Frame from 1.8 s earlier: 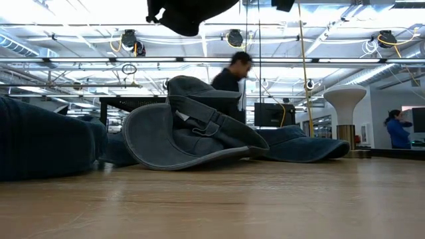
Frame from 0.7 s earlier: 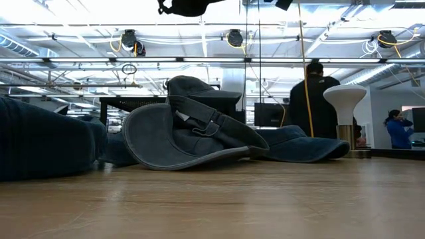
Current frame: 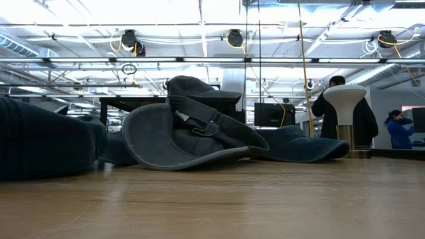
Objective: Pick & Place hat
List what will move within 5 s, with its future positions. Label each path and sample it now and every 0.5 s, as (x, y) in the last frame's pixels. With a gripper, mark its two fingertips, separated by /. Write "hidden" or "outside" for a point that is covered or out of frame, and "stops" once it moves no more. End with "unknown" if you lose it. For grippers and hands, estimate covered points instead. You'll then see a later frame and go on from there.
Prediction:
gray baseball cap: hidden hidden hidden hidden hidden hidden hidden (219, 3) (214, 36) (208, 65) (204, 72)
robot's right gripper: outside outside outside outside outside outside outside outside (254, 33)/(254, 33) (245, 60)/(245, 60) (239, 74)/(239, 76)

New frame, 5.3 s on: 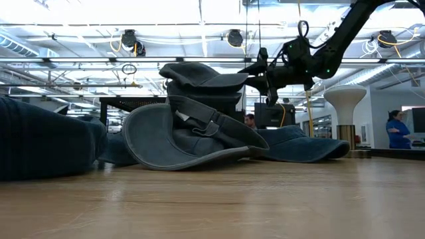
gray baseball cap: (191, 135) (191, 135) (191, 135) (191, 135) (191, 135) (191, 135) (191, 135) (192, 132) (193, 129) (197, 106) (211, 25)
robot's left gripper: outside outside outside outside outside (133, 28)/(158, 8) (134, 73)/(163, 63) (135, 114)/(164, 113) (149, 114)/(159, 114) (158, 87)/(159, 87) outside
robot's right gripper: (238, 72)/(239, 78) (246, 78)/(249, 86) (256, 56)/(259, 65) outside/(257, 1) outside outside outside outside outside outside outside

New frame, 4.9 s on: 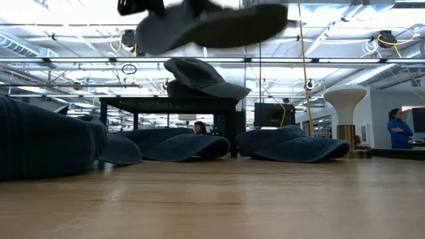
gray baseball cap: (211, 25) hidden hidden hidden hidden hidden hidden hidden hidden (227, 18) (212, 45)
robot's left gripper: (165, 19)/(165, 18) outside outside outside outside outside outside outside outside outside outside
robot's right gripper: outside outside outside outside outside outside outside outside outside (253, 4)/(253, 4) (232, 41)/(232, 42)

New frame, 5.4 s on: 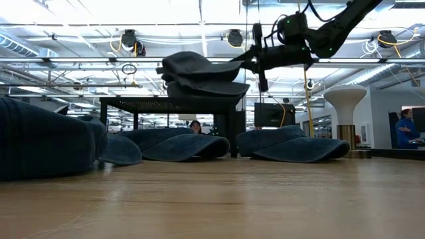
blue denim visor: (292, 144) (292, 144) (292, 144) (292, 144) (292, 144) (292, 144) (292, 144) (292, 144) (292, 144) (287, 144) (276, 104)
robot's right gripper: (230, 62)/(230, 62) (232, 67)/(234, 77) (253, 69)/(259, 79) (269, 32)/(272, 43) (298, 40)/(292, 49) (339, 78)/(323, 81) (345, 98)/(324, 90) (362, 133)/(340, 118) (353, 150)/(334, 132) (329, 152)/(317, 136) (314, 115)/(313, 114)

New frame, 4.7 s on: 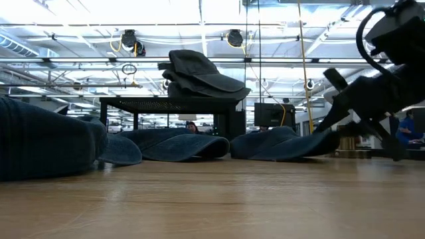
blue denim visor: (284, 144) (270, 78) (259, 25) hidden hidden hidden hidden hidden hidden hidden (161, 4)
robot's right gripper: (321, 142)/(318, 137) (305, 79)/(304, 78) outside outside outside outside outside outside outside outside outside

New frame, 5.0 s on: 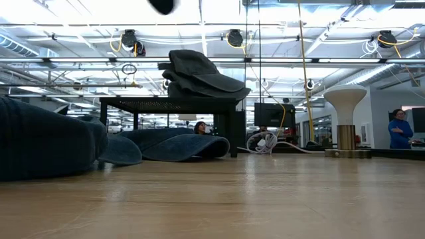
blue denim visor: (161, 4) (145, 8) (136, 17) (140, 40) (129, 62) (139, 65) (148, 68) (151, 71) (152, 73) stops
robot's left gripper: outside outside outside (136, 6)/(136, 6) (134, 40)/(134, 40) (138, 42)/(138, 42) (155, 49)/(155, 49) (164, 58)/(164, 58) (171, 57)/(175, 54) (170, 50)/(180, 43) (163, 39)/(176, 33)

